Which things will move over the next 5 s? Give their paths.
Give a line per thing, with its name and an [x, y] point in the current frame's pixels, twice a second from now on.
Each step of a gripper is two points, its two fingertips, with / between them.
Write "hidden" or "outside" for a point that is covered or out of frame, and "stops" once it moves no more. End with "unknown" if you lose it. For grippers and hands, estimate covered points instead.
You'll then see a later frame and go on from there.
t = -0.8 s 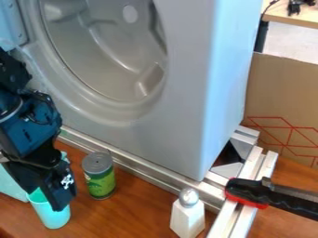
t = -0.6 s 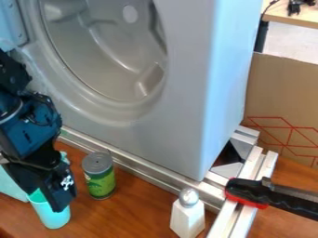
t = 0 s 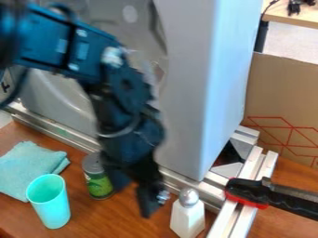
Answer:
white salt shaker with silver cap: [188, 214] [188, 214] [188, 214] [178, 209] [147, 176] [105, 113] [91, 74] [105, 68] [110, 73] [114, 74] [117, 73]
black robot gripper: [118, 190]/[146, 216] [148, 193]/[178, 219] [164, 199]/[195, 224] [154, 199]/[182, 219] [124, 169]/[148, 181] [82, 111]/[105, 117] [71, 76]/[92, 79] [87, 70]/[106, 73] [95, 74]/[114, 76] [90, 80]/[112, 82] [77, 89]/[104, 90]

